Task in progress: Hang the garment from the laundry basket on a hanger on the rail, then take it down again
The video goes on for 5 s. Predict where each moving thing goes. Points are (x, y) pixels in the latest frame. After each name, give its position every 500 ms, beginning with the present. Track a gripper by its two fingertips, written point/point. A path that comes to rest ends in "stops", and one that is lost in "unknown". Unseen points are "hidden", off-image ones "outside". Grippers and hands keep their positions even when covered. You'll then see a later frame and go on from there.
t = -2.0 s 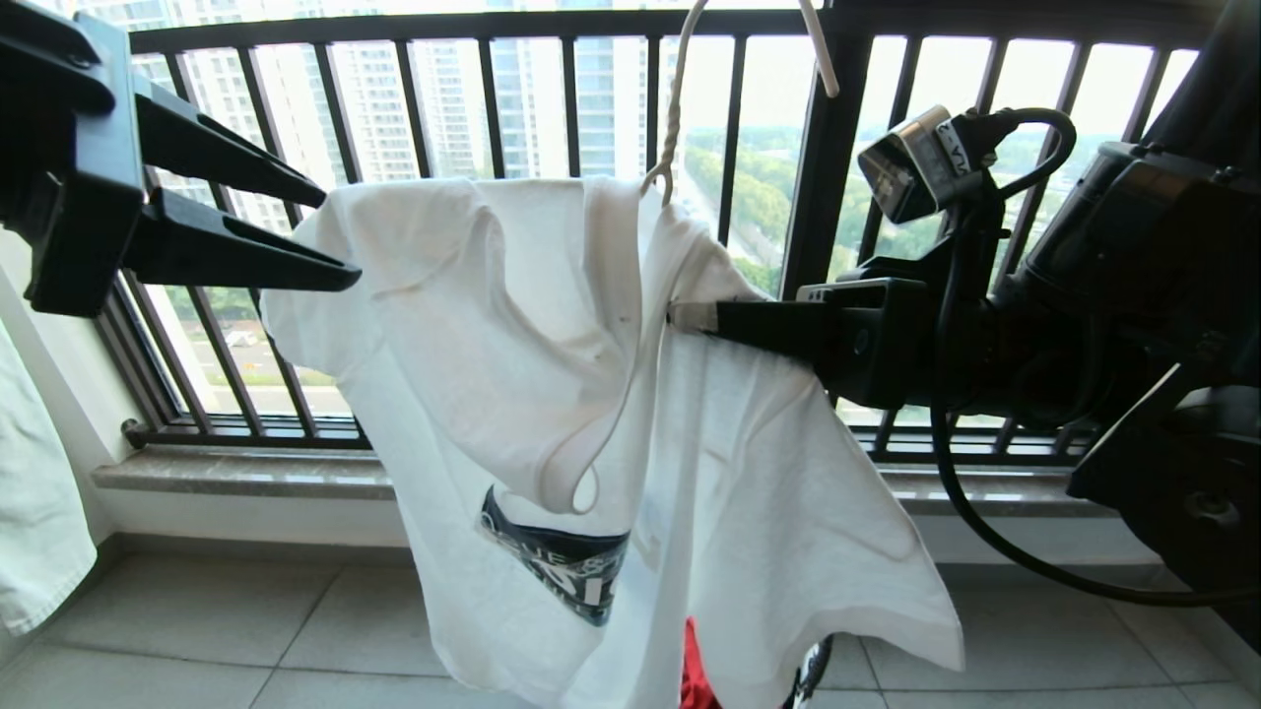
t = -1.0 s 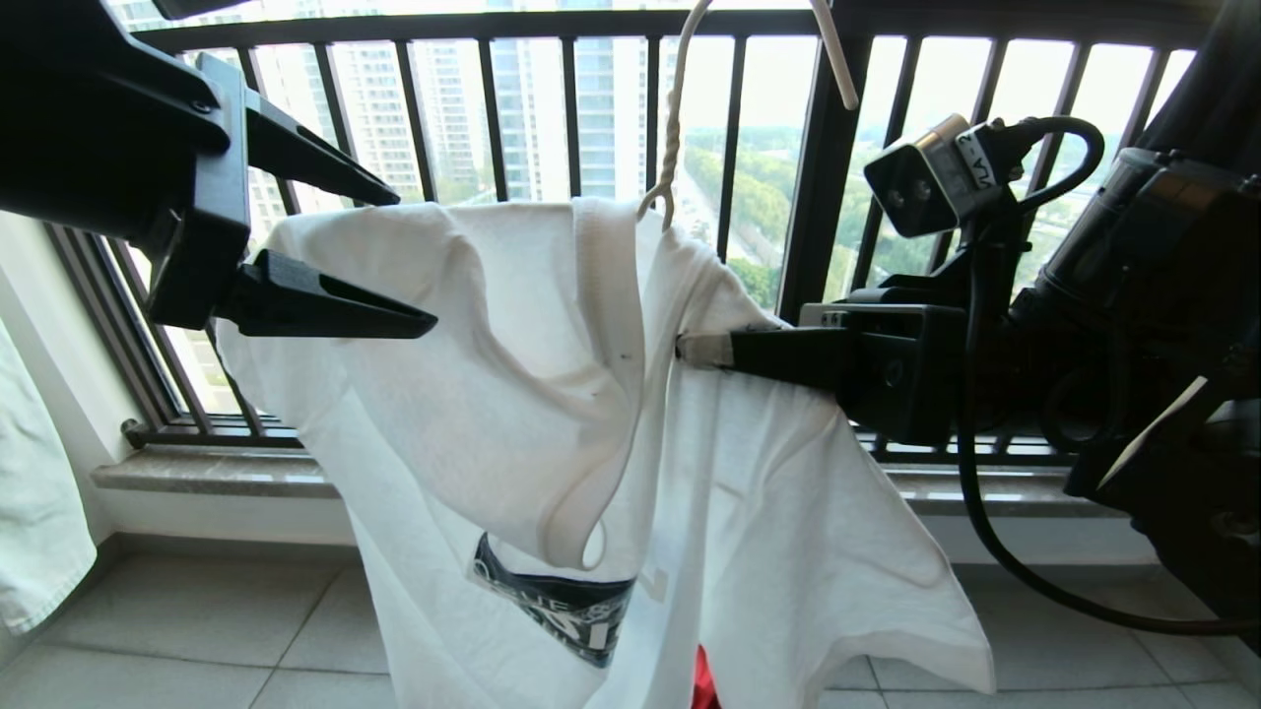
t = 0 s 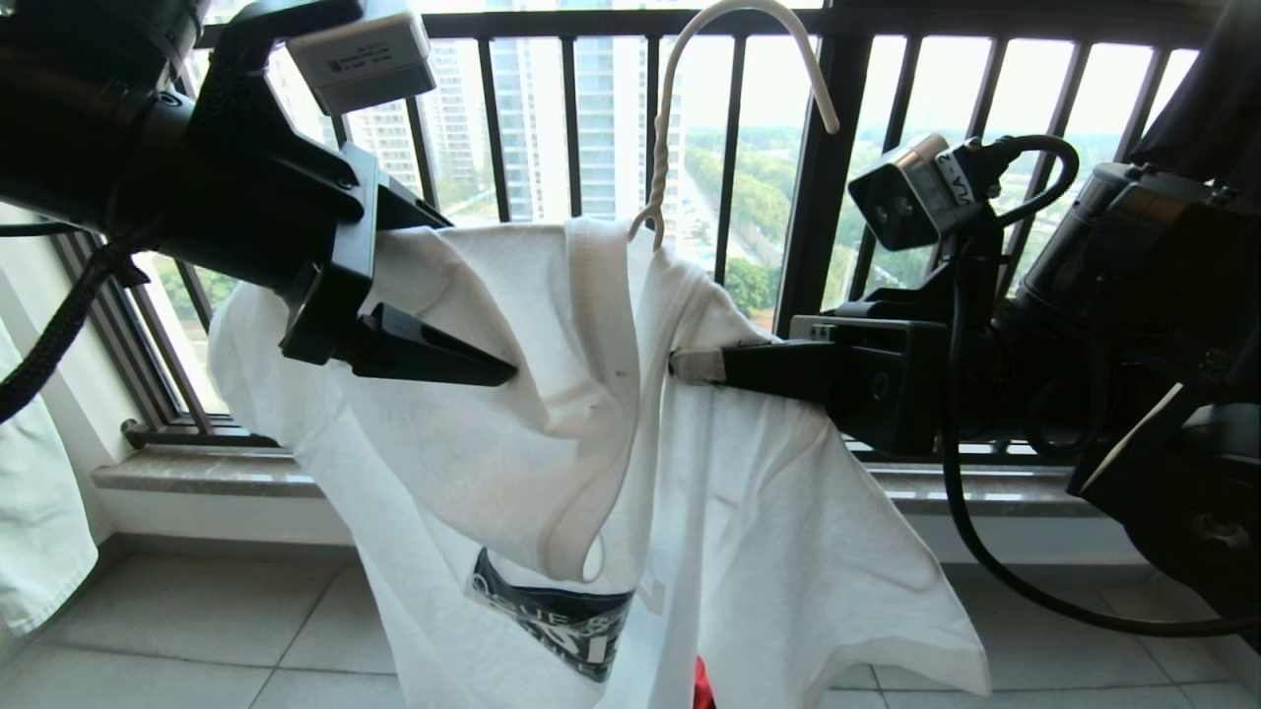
white printed T-shirt: (599, 469) (602, 470) (605, 471) (592, 474) (588, 476) (576, 477) (584, 483) (583, 487) (578, 489) stops
beige wire hanger: (601, 293) (604, 296) (607, 299) (611, 314) (611, 319) (619, 328) (636, 342) (641, 346) (640, 343) (637, 338) (634, 329)
robot's left gripper: (457, 271)/(477, 382) (467, 280)/(488, 388) (474, 299)/(487, 367) (477, 325)/(479, 337) (471, 333)/(473, 345) (490, 317)/(492, 327) (520, 332)/(524, 341) (533, 330)/(538, 337) (533, 323)/(539, 330) (530, 329)/(535, 335) (527, 312)/(532, 318)
robot's right gripper: (643, 354)/(642, 353) (643, 352)/(642, 351) (644, 349)/(643, 347) (654, 333)/(653, 332) (665, 319)/(661, 316) (670, 316)/(658, 309) (667, 300)/(659, 298) (663, 288)/(662, 291) (662, 283)/(664, 289) (660, 270)/(668, 280) (674, 250)/(683, 264)

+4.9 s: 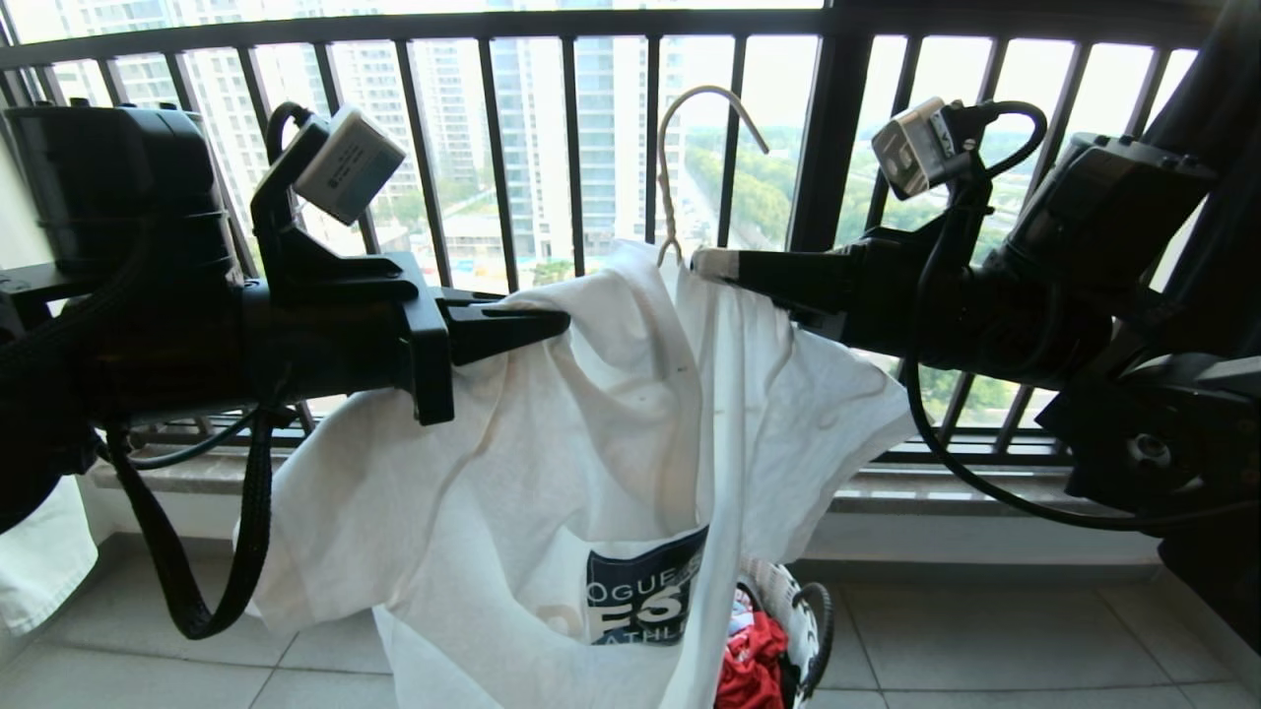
white printed T-shirt: (571, 490) (571, 477) (571, 464) (562, 467) (536, 463) (517, 464) (495, 471) (468, 469) (449, 458) (451, 463) (455, 471)
beige wire hanger: (634, 335) (633, 311) (631, 288) (621, 283) (592, 269) (572, 264) (552, 275) (524, 268) (498, 245) (499, 254) (505, 269)
robot's left gripper: (527, 319)/(533, 325) (526, 318)/(531, 324) (512, 307)/(517, 313) (495, 298)/(500, 303) (468, 296)/(474, 302) (450, 289)/(455, 294) (431, 322)/(436, 327) (391, 312)/(396, 317) (355, 295)/(360, 299) (368, 302)/(372, 306) (381, 311)/(387, 315)
robot's right gripper: (668, 256)/(677, 269) (686, 232)/(697, 250) (707, 213)/(716, 234) (740, 175)/(749, 207) (772, 108)/(771, 170) (777, 111)/(786, 157) (790, 135)/(791, 136) (810, 129)/(811, 130) (896, 191)/(898, 192) (903, 210)/(904, 211) (903, 211)/(905, 211)

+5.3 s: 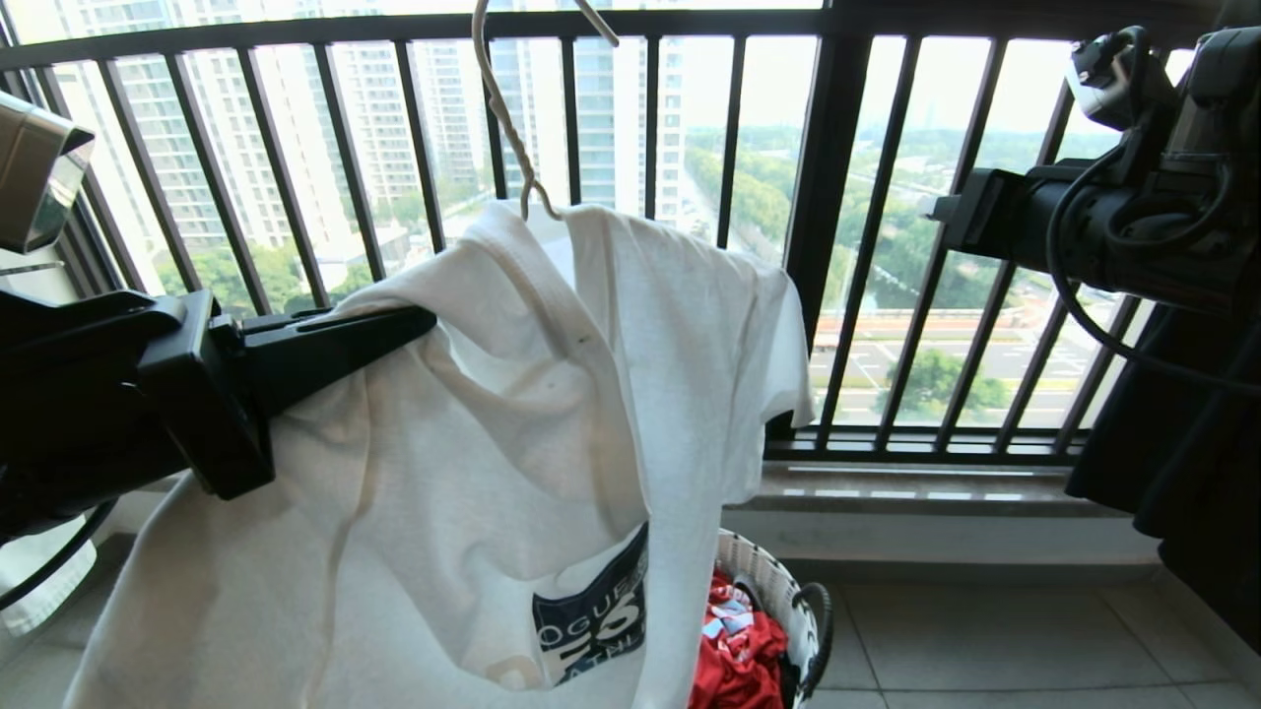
white printed T-shirt: (457, 475) (487, 495) (510, 506) (533, 516) (556, 526) stops
beige wire hanger: (508, 278) (553, 305) (578, 325) (602, 345) (627, 364) (627, 362) (627, 361) (629, 361) stops
robot's left gripper: (387, 319)/(391, 322) (421, 354)/(426, 358) (462, 408)/(466, 415) (474, 429)/(478, 436) (474, 428)/(478, 436) (473, 423)/(476, 431) (472, 425)/(476, 432) (474, 427)/(478, 435) (476, 429)/(480, 437) stops

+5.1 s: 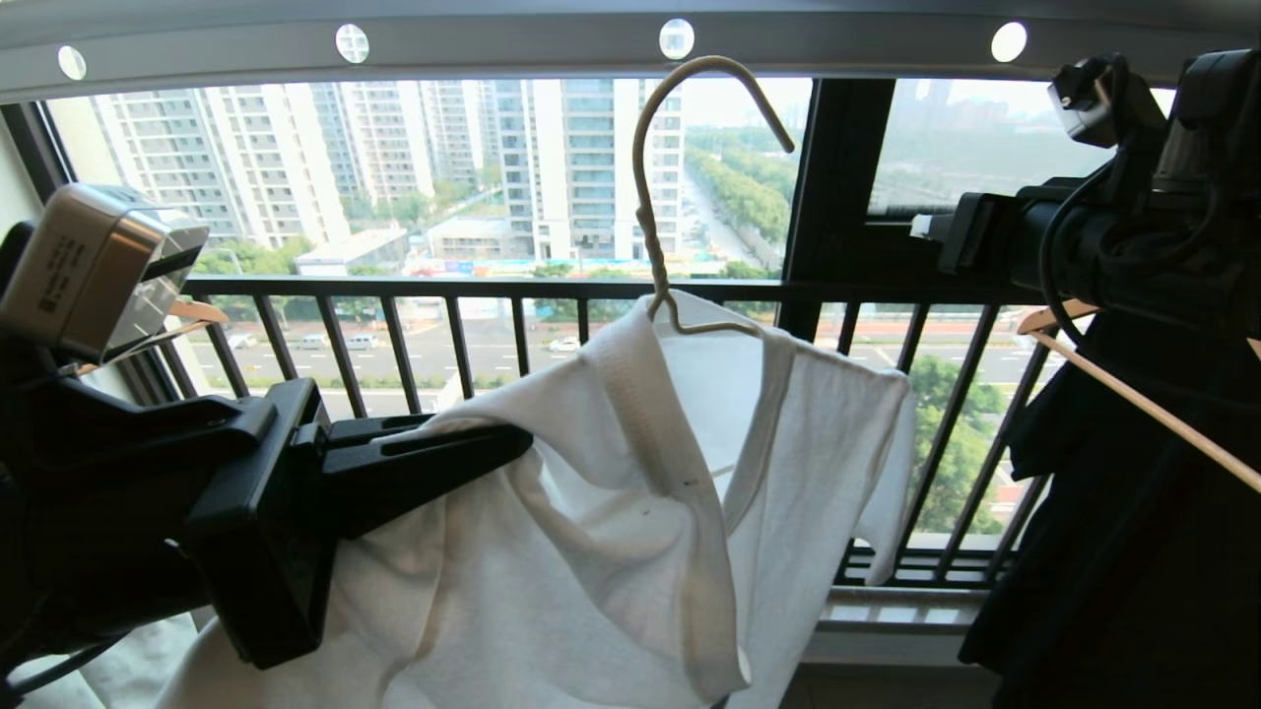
white printed T-shirt: (562, 530) (560, 528) (520, 527) (449, 523) (379, 515) (339, 499) (298, 485) (275, 469) (267, 458) (265, 452) (278, 447)
beige wire hanger: (633, 370) (631, 367) (591, 369) (503, 367) (407, 359) (345, 332) (288, 308) (263, 271) (260, 248) (274, 235) (298, 224)
robot's left gripper: (484, 430)/(488, 437) (490, 428)/(494, 435) (469, 411)/(474, 416) (386, 435)/(391, 441) (292, 437)/(299, 441) (192, 422)/(199, 425) (133, 412)/(141, 414) (101, 380)/(109, 380) (116, 332)/(126, 331) (149, 313)/(159, 312) (180, 295)/(190, 294)
robot's right gripper: (901, 228)/(902, 228) (866, 276)/(868, 276) (846, 287)/(848, 287) (845, 287)/(846, 287) (844, 286)/(846, 286) (843, 288)/(845, 288) (838, 293)/(840, 293) stops

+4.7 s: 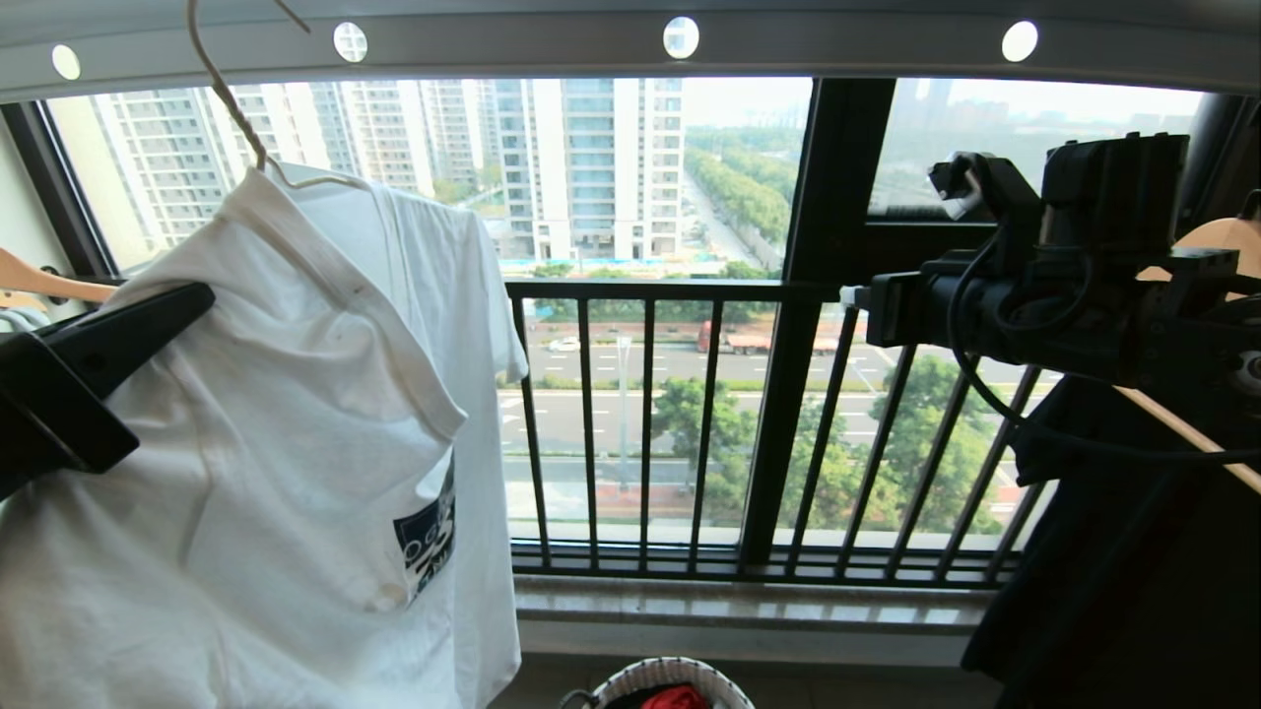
white printed T-shirt: (266, 449) (285, 445) (297, 452) (309, 459) (320, 465) (324, 468) (332, 471) (372, 472) stops
beige wire hanger: (282, 230) (306, 221) (324, 231) (343, 242) (359, 253) (363, 257) (370, 260) (393, 260) (401, 261) stops
robot's left gripper: (159, 307)/(169, 306) (189, 287)/(200, 286) (222, 293)/(232, 293) (239, 291)/(249, 290) (257, 309)/(268, 308) (263, 317)/(273, 317) (267, 320)/(278, 319) (239, 321)/(300, 319) (207, 349)/(308, 348) (93, 490)/(221, 504) (16, 590)/(151, 619)

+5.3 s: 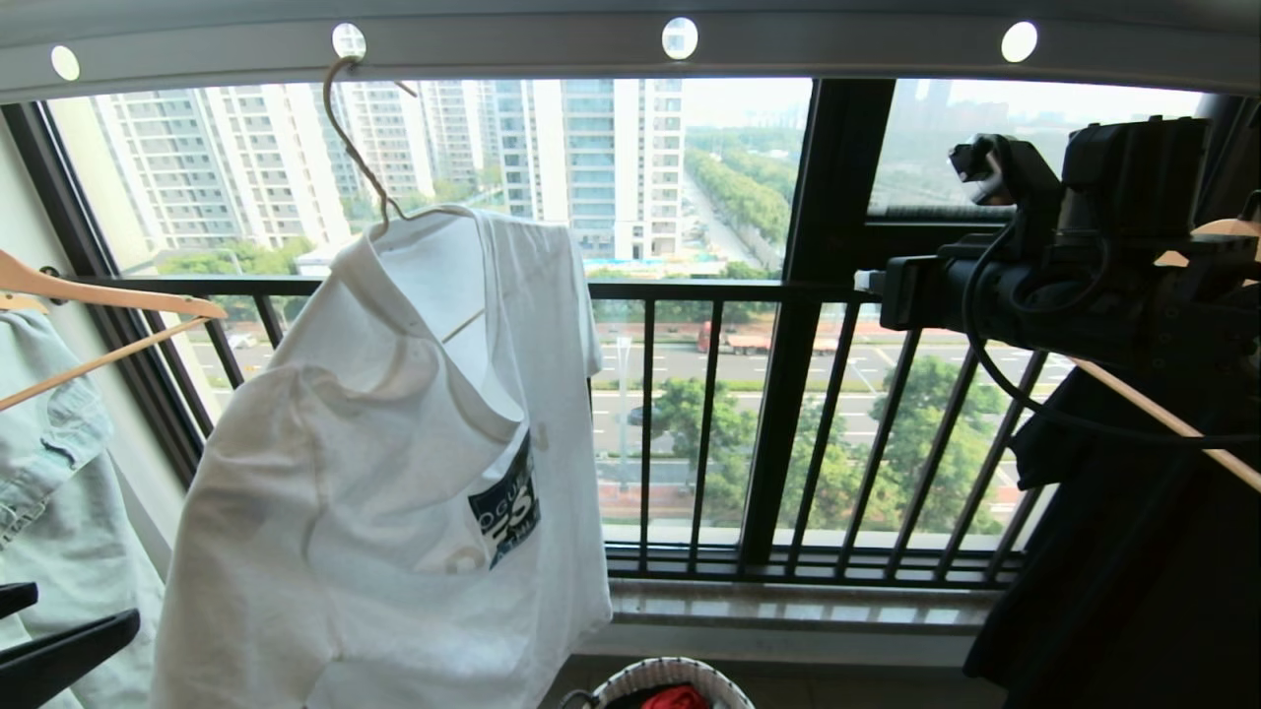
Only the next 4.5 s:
white printed T-shirt: (386, 473) (349, 476) (349, 475) (359, 475) (362, 475) (362, 476) (353, 477) (329, 478) (317, 479) (315, 479)
beige wire hanger: (406, 262) (385, 262) (386, 262) (392, 262) (395, 262) (395, 262) (388, 263) (369, 267) stops
robot's left gripper: (4, 606)/(103, 633) outside/(3, 686) outside outside/(49, 645) (71, 547)/(205, 577) (92, 580)/(184, 600) (98, 605)/(105, 607) (71, 641)/(79, 643) (56, 651)/(63, 653) (48, 640)/(55, 642)
robot's right gripper: (845, 280)/(846, 280) (843, 281)/(845, 281) (842, 284)/(843, 284) (840, 285)/(841, 285) (843, 284)/(845, 283) (843, 286)/(844, 285) (833, 289)/(835, 289) (794, 293)/(796, 293) (669, 280)/(671, 280) (508, 187)/(566, 186)

